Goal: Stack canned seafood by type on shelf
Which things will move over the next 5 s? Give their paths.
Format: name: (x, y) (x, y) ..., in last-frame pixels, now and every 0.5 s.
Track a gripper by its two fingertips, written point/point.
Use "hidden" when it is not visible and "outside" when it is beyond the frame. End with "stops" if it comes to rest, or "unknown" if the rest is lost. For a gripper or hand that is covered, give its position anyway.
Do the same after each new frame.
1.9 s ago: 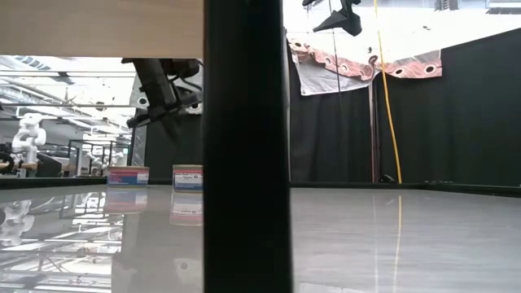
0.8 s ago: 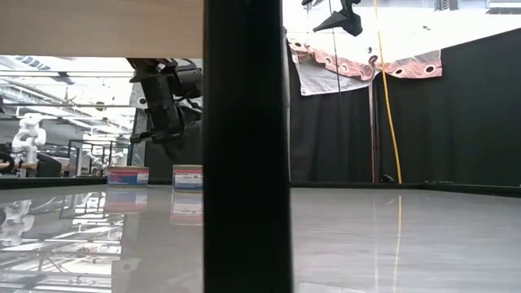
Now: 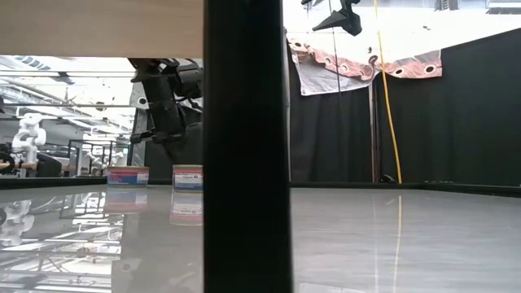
left gripper: (177, 165)/(191, 161) (179, 167)/(192, 163) (176, 172)/(188, 169) (172, 158)/(183, 156) (189, 125)/(199, 123) (204, 141)/(214, 137) (214, 152)/(226, 148) (218, 156)/(228, 152) (221, 157)/(231, 154) (207, 136)/(222, 131) (183, 92)/(199, 85)
right gripper: (312, 29)/(301, 3) (312, 29)/(301, 3) (312, 29)/(301, 3) (312, 28)/(301, 2) (311, 28)/(303, 3) (310, 25)/(308, 5) (313, 27)/(312, 7) (322, 36)/(314, 11) (334, 48)/(318, 18) (324, 88)/(302, 58) (291, 140)/(268, 115)

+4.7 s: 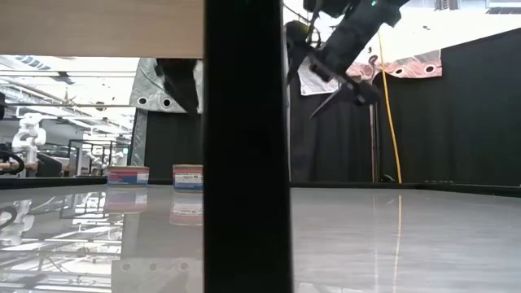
left gripper: (194, 118)/(213, 112) (173, 68)/(186, 62) (165, 67)/(177, 60) outside outside outside outside outside outside outside outside
right gripper: (309, 119)/(285, 88) (275, 159)/(252, 138) (266, 158)/(254, 146) (263, 95)/(256, 87) (265, 33)/(257, 24) outside outside outside outside outside outside

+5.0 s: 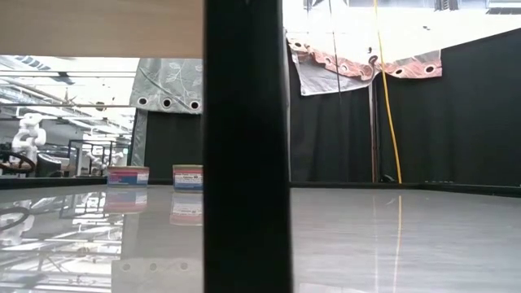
left gripper: outside outside outside outside outside outside outside (121, 130)/(125, 128) (116, 155)/(120, 152) (114, 167)/(119, 165) (115, 168)/(119, 165)
right gripper: outside outside outside outside outside outside (300, 2)/(289, 0) (307, 37)/(294, 5) (310, 48)/(296, 13) stops

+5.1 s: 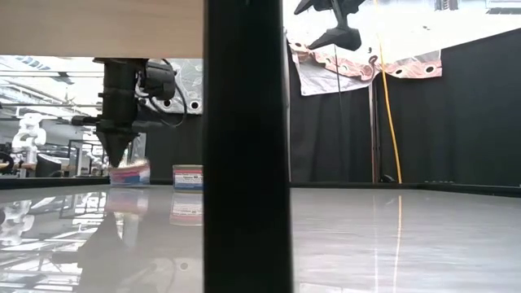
pink and blue labeled can: (129, 173) (116, 166) (115, 166) (114, 167) (118, 165) hidden hidden hidden hidden hidden hidden
left gripper: (115, 168)/(120, 165) (115, 144)/(119, 140) (118, 116)/(129, 110) (117, 141)/(126, 138) (119, 156)/(125, 153) outside outside outside outside outside outside
right gripper: (307, 48)/(294, 14) (307, 48)/(294, 15) (305, 46)/(293, 12) (305, 43)/(294, 7) (303, 41)/(293, 3) outside outside outside outside outside outside

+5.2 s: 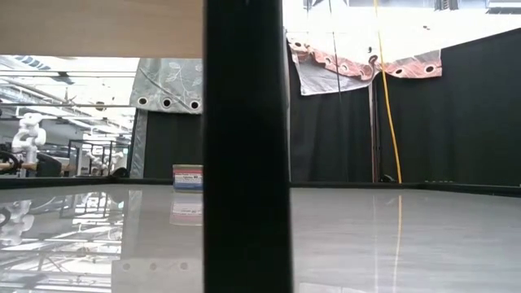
right gripper: outside outside outside outside outside outside outside outside (232, 69)/(260, 69) (220, 118)/(251, 118) (214, 151)/(245, 151)

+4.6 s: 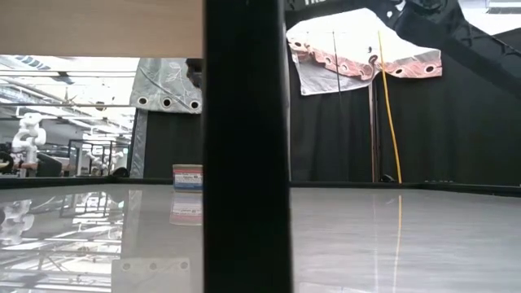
red, white and blue can: (193, 178) (193, 178) (193, 178) (194, 178) (200, 176) (200, 167) (178, 162) (151, 159) (138, 157) (144, 158) (159, 159)
right gripper: (217, 130)/(248, 130) (213, 156)/(244, 156) (212, 164)/(241, 164) (212, 171)/(236, 171) (213, 169)/(231, 169) (222, 146)/(237, 146) (243, 90)/(260, 90) (239, 71)/(263, 71) (250, 58)/(270, 59) (249, 28)/(269, 31) (258, 17)/(276, 28)

